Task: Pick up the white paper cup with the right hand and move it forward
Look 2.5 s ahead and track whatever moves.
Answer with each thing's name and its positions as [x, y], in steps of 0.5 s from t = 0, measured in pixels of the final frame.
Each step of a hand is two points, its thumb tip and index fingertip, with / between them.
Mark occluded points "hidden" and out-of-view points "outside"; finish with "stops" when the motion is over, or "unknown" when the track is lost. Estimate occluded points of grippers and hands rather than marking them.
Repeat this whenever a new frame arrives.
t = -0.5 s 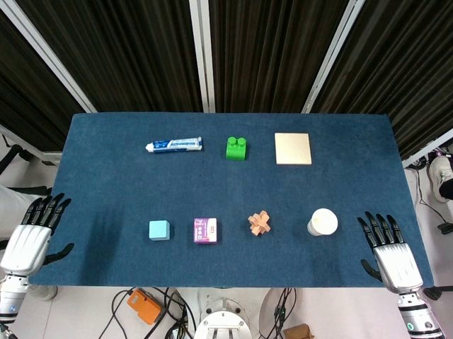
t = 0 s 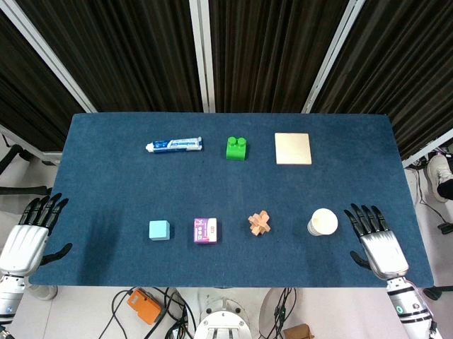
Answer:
white paper cup: [323, 222] [323, 222] [318, 215] [267, 189] [244, 194] [243, 194]
right robot hand: [351, 252]/[345, 210] [321, 237]/[307, 198] [315, 225]/[311, 201] [266, 200]/[261, 174] [245, 204]/[238, 177] [246, 207]/[232, 171]

